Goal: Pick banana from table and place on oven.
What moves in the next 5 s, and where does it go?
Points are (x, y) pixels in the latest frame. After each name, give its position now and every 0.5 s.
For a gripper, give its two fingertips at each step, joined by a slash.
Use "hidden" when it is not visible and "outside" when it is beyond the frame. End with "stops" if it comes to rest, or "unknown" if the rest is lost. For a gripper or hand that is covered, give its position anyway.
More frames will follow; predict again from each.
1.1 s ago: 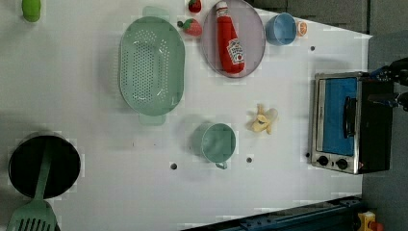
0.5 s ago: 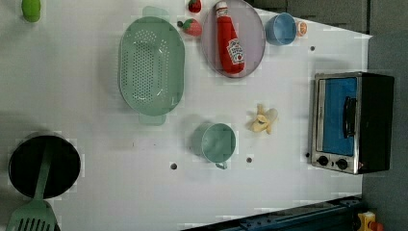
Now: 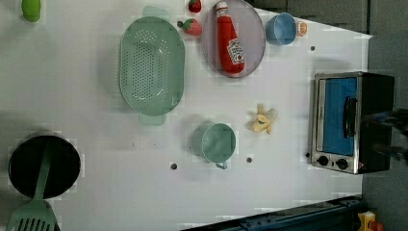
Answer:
peeled toy banana: (263, 120) (263, 120) (263, 120) (262, 120) (266, 119) (296, 114) (356, 107) (400, 114) (404, 124) (398, 127) (390, 124)
black robot gripper: (361, 118)/(371, 147) (305, 117)/(317, 140) (273, 118)/(286, 138) (257, 118)/(269, 135) (260, 116)/(270, 127) (290, 111)/(302, 122) (351, 103)/(366, 117) (394, 105)/(406, 120) outside (392, 123)/(405, 135) (392, 116)/(405, 134)

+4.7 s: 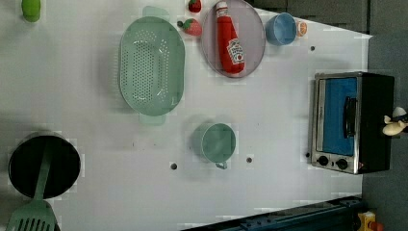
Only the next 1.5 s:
peeled toy banana: (396, 124) (385, 123) (378, 123) (378, 123)
black robot gripper: (390, 119)/(404, 132) (393, 113)/(406, 135) (399, 109)/(406, 136) (404, 109)/(406, 136)

